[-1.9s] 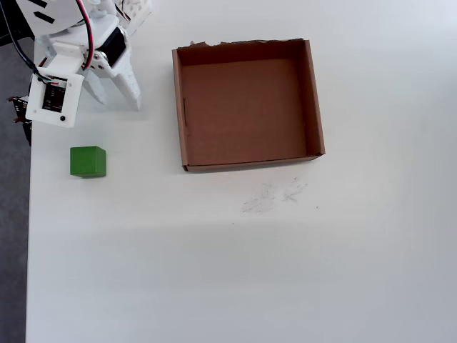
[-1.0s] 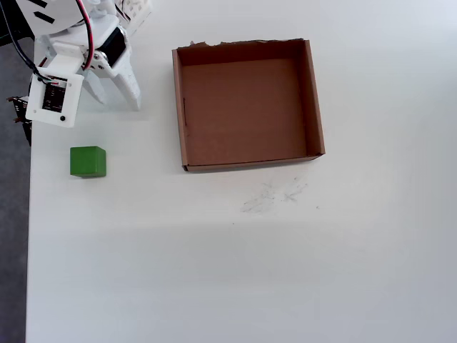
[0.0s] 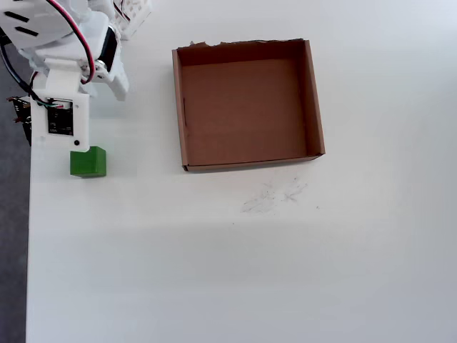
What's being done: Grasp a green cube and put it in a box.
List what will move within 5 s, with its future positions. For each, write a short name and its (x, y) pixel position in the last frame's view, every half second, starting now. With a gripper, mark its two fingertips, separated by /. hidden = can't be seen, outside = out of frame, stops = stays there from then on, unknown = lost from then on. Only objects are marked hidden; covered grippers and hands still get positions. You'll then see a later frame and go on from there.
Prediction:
green cube: (88, 161) (88, 161) (88, 161) (88, 161) (88, 161) (88, 161) (88, 157) (127, 138) (175, 115) (224, 92) (219, 82)
gripper: (97, 93)/(102, 94) (58, 139)/(85, 136) (56, 167)/(84, 163) (68, 175)/(93, 171) (74, 179)/(93, 176) (78, 177)/(91, 175) (79, 177)/(87, 176) (83, 171)/(91, 170) (139, 179)/(149, 179) (218, 124)/(227, 123) (203, 86)/(210, 84)

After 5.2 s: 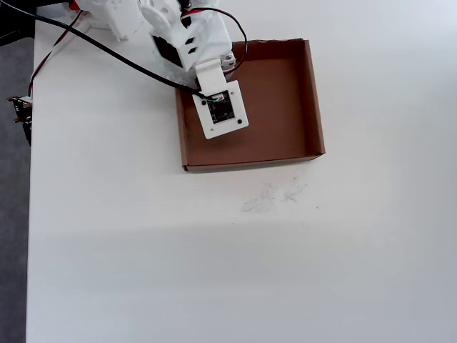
gripper: (195, 84)/(203, 82) (198, 86)/(205, 84) (195, 93)/(205, 91) (192, 122)/(213, 118) (136, 157)/(157, 155) (101, 133)/(110, 132) (94, 109)/(100, 108) (90, 99)/(96, 99) (90, 97)/(98, 98) (92, 94)/(106, 101) (92, 94)/(106, 101)

